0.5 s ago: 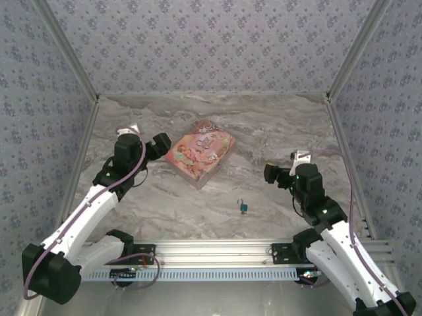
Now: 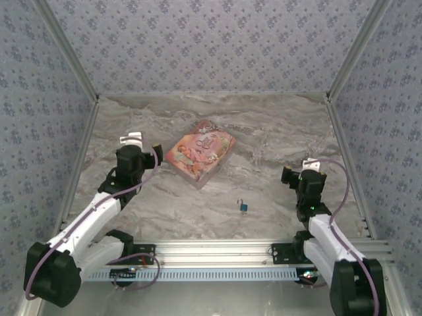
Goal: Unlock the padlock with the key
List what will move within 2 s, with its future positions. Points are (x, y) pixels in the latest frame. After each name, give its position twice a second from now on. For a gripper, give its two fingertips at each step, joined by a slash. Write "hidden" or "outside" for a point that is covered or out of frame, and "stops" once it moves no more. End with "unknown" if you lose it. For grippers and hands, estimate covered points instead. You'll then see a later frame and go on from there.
robot's left gripper: (131, 148)/(155, 145) (126, 150)/(150, 149) (122, 153)/(146, 152) (125, 155)/(148, 156) (116, 149)/(138, 146)
robot's right gripper: (289, 167)/(313, 172) (282, 157)/(305, 159) (281, 147)/(304, 148) stops

